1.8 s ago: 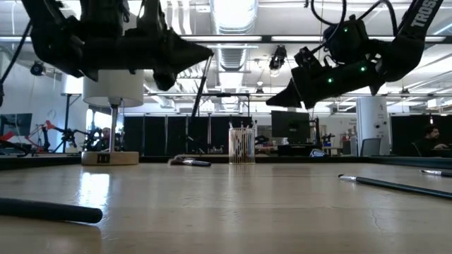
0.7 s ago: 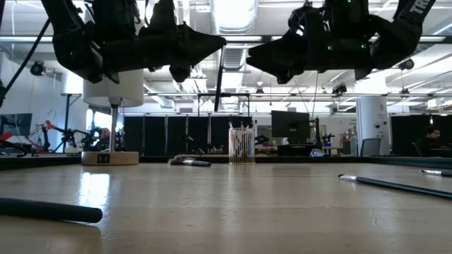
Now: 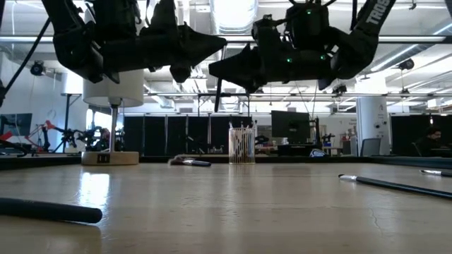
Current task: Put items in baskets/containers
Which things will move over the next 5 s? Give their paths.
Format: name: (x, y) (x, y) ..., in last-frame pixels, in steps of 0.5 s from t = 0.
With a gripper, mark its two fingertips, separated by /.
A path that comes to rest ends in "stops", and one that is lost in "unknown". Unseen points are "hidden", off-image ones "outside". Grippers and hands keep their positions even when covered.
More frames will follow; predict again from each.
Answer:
slim dark makeup brush: (220, 78) (231, 71) (256, 60) (255, 68) (254, 77) (248, 103) (243, 127) (243, 138) stops
robot's left gripper: (224, 43)/(224, 43) (221, 47)/(221, 43) (204, 55)/(204, 50) (203, 58)/(203, 54) (203, 59)/(203, 55) (203, 59)/(203, 55) (203, 60)/(203, 56) (203, 63)/(203, 59) stops
robot's right gripper: (209, 67)/(210, 70) (221, 64)/(221, 64) (247, 55)/(247, 55) (250, 66)/(251, 66) (248, 74)/(248, 74) (234, 103)/(235, 103) (234, 119)/(235, 119) (234, 123)/(237, 124) (237, 109)/(243, 111) (272, 96)/(272, 96) (340, 104)/(340, 104)

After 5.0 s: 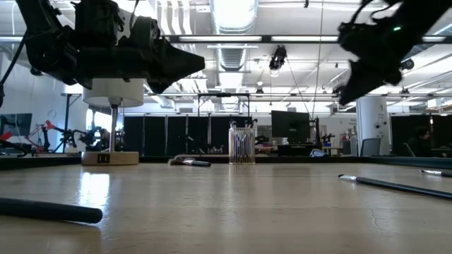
thin black fine-tip brush: (441, 174) (441, 174) (441, 174) (441, 174) (441, 174) (442, 174) (417, 171) (350, 164) (305, 162) (315, 175) (314, 176)
robot's right gripper: (340, 104)/(340, 104) (387, 117)/(387, 117) (426, 144)/(430, 144) (428, 169)/(436, 169) (420, 172)/(427, 173) (427, 174)/(430, 174) (424, 168)/(424, 168) (338, 92)/(338, 92) (318, 81)/(318, 81) (343, 132)/(343, 133) (359, 174)/(354, 172)

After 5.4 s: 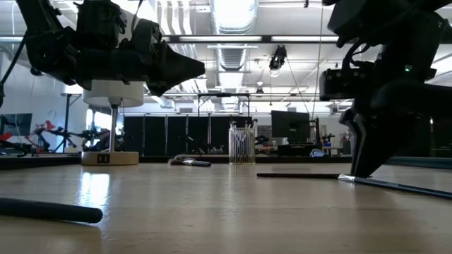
thin black fine-tip brush: (314, 176) (288, 134) (263, 100) (235, 101) (225, 101) (224, 100) (221, 99) (218, 99) (207, 89) (200, 73) (205, 51)
robot's left gripper: (203, 71)/(203, 68) (204, 75)/(204, 71) (211, 90)/(212, 85) (213, 97)/(213, 92) (207, 108)/(208, 104) (207, 108)/(208, 105) (207, 109)/(208, 105) (209, 114)/(208, 110) (214, 112)/(214, 111) (211, 66)/(211, 66) (216, 55)/(216, 54)
robot's right gripper: (364, 185)/(361, 184) (354, 152)/(354, 152) (296, 95)/(296, 95) (267, 91)/(267, 91) (249, 85)/(249, 85) (255, 85)/(255, 85) (250, 85)/(249, 85) (244, 82)/(243, 82) (245, 74)/(244, 72) (250, 61)/(253, 59) (225, 21)/(228, 29)

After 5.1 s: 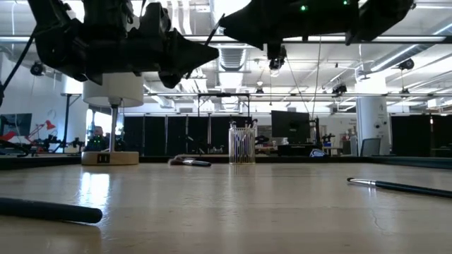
thin black fine-tip brush: (206, 47) (220, 62) (234, 77) (246, 97) (240, 124) (240, 142) stops
robot's left gripper: (217, 54)/(217, 54) (217, 60)/(217, 58) (196, 75)/(197, 71) (192, 75)/(193, 72) (192, 79)/(192, 76) (187, 86)/(188, 84) (180, 100)/(180, 100) (141, 121)/(139, 120) outside outside outside
robot's right gripper: (220, 24)/(224, 32) (204, 25)/(204, 26) (230, 36)/(230, 36) (242, 85)/(242, 85) (234, 109)/(235, 110) (240, 110)/(244, 110) (249, 104)/(249, 104) (263, 96)/(264, 97) (266, 100)/(266, 100) stops

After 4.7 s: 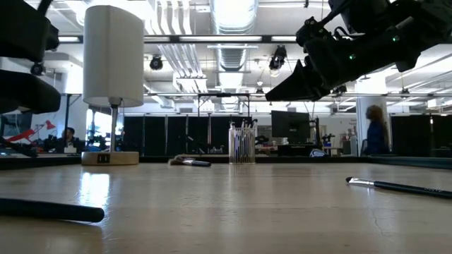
thick black makeup brush: (44, 210) (52, 208) (101, 182) (154, 153) (206, 125) (211, 124) (218, 127) (244, 110) (259, 48) (234, 11) (236, 8)
robot's left gripper: outside outside (75, 132)/(75, 132) (153, 131)/(153, 131) (165, 127)/(165, 127) (166, 126)/(166, 126) (165, 125)/(165, 125) (174, 105)/(174, 104) (185, 38)/(183, 33) outside outside
robot's right gripper: (266, 99)/(266, 99) (266, 99)/(266, 99) (265, 96)/(265, 96) (264, 91)/(264, 92) (245, 116)/(245, 114) (246, 125)/(246, 124) (255, 134)/(255, 133) (266, 124)/(266, 124) (269, 51)/(269, 52) (245, 29)/(245, 30) (248, 25)/(248, 25)

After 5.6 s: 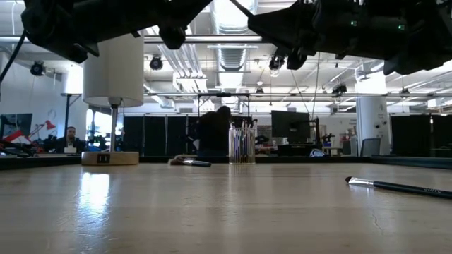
thick black makeup brush: (238, 5) (242, 4) (242, 5) (242, 7) (241, 34) (240, 68) (240, 109) (240, 123) (239, 137) stops
robot's left gripper: outside outside outside outside outside (240, 48)/(241, 48) (242, 92)/(243, 92) (234, 123)/(235, 123) (229, 85)/(231, 84) (215, 61)/(215, 61) (194, 78)/(194, 78)
robot's right gripper: (249, 22)/(249, 22) (249, 19)/(249, 20) (250, 19)/(250, 20) (250, 23)/(250, 24) (249, 33)/(250, 36) (263, 102)/(266, 102) (266, 103)/(266, 103) (267, 105)/(267, 105) (269, 107)/(269, 107) (316, 125)/(316, 125) (359, 145)/(360, 148)

